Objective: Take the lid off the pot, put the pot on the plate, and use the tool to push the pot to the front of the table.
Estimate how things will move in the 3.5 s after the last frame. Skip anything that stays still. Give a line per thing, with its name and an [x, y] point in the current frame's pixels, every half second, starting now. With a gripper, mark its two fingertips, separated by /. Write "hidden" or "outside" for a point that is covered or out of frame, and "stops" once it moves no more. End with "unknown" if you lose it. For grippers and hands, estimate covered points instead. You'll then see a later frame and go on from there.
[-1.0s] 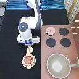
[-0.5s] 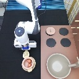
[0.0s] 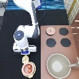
cream slotted spatula: [26, 56] [26, 59] [27, 59] [28, 55] [30, 52] [31, 50] [29, 50] [29, 49]
pink pot with food: [28, 69] [28, 73] [29, 74] stops
cream round plate: [29, 69] [29, 72] [29, 74] stops
gripper: [26, 53]/[28, 53] [25, 56]/[27, 56] [27, 55]/[29, 55] [29, 51]/[31, 50] [29, 48]/[31, 47] [30, 46]/[32, 46] [29, 46]/[31, 46] [27, 46]/[30, 45]

